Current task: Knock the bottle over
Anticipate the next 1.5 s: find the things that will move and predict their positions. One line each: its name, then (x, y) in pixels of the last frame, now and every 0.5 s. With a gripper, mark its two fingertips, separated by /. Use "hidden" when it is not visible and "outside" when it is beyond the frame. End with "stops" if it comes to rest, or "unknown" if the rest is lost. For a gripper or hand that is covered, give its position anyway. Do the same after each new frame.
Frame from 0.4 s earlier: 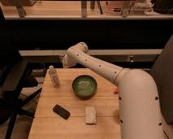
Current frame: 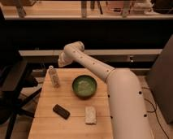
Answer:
clear plastic bottle: (54, 77) (54, 78) (57, 86) (59, 91)
robot's right gripper: (60, 66)/(59, 66) (52, 67)/(51, 68) (52, 71)/(51, 71) (52, 74)/(51, 74)

